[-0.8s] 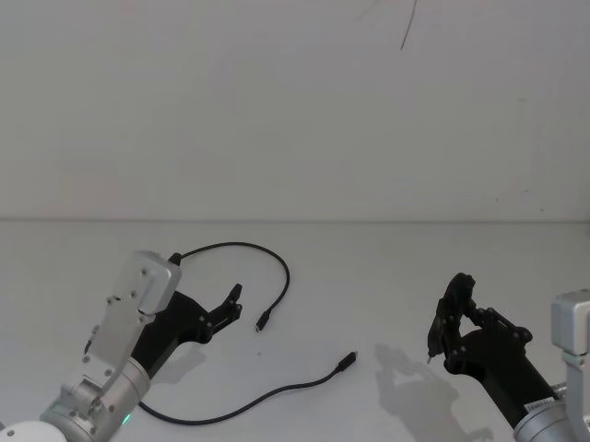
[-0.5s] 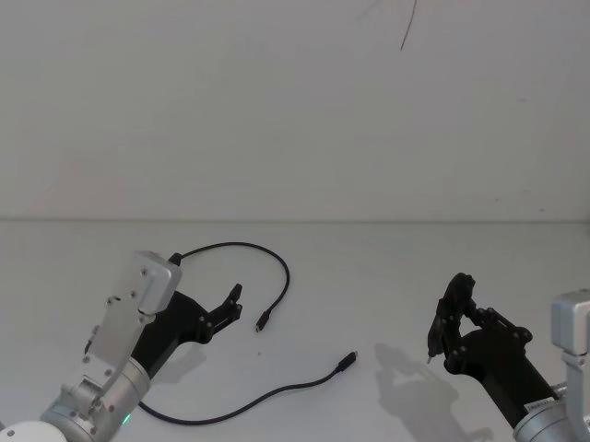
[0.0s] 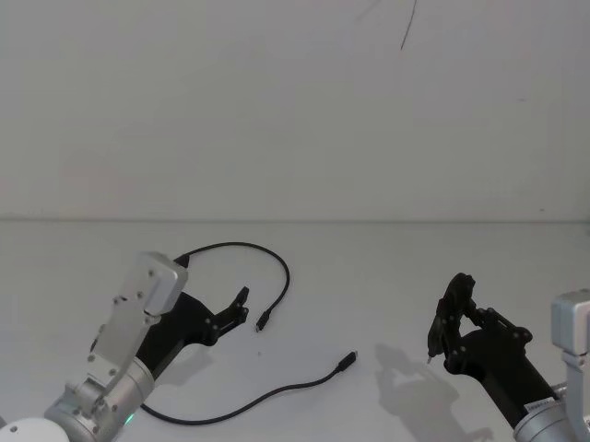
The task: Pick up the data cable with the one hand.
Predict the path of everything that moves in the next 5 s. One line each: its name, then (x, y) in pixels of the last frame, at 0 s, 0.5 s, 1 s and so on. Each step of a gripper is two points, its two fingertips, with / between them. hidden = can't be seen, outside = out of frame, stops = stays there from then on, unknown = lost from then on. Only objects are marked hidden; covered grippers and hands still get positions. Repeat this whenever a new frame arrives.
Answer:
black data cable: (219, 334) (219, 334) (219, 334) (219, 334) (219, 334) (219, 334) (219, 335) (223, 332) (227, 330) (231, 330) (231, 332)
left gripper: (185, 256)/(246, 289) (222, 271)/(275, 313) (252, 308)/(295, 359) (258, 341)/(295, 395) (263, 357)/(295, 408) (276, 369)/(299, 406) (284, 381)/(292, 395) (287, 377)/(291, 386) (288, 372)/(290, 383) (287, 372)/(288, 384) (286, 374)/(287, 386)

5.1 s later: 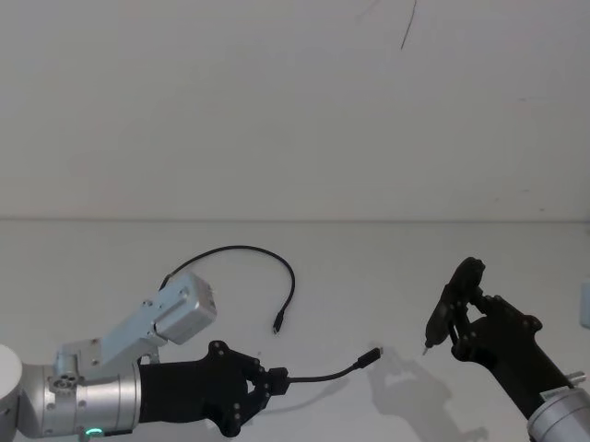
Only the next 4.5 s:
black voltage tester pen: (454, 302) (448, 304) (444, 301) (440, 296) (437, 297) stops
right gripper: (450, 295)/(466, 286) (450, 297)/(465, 288) (447, 297)/(462, 287) (444, 297)/(458, 286) (442, 299)/(456, 287) stops

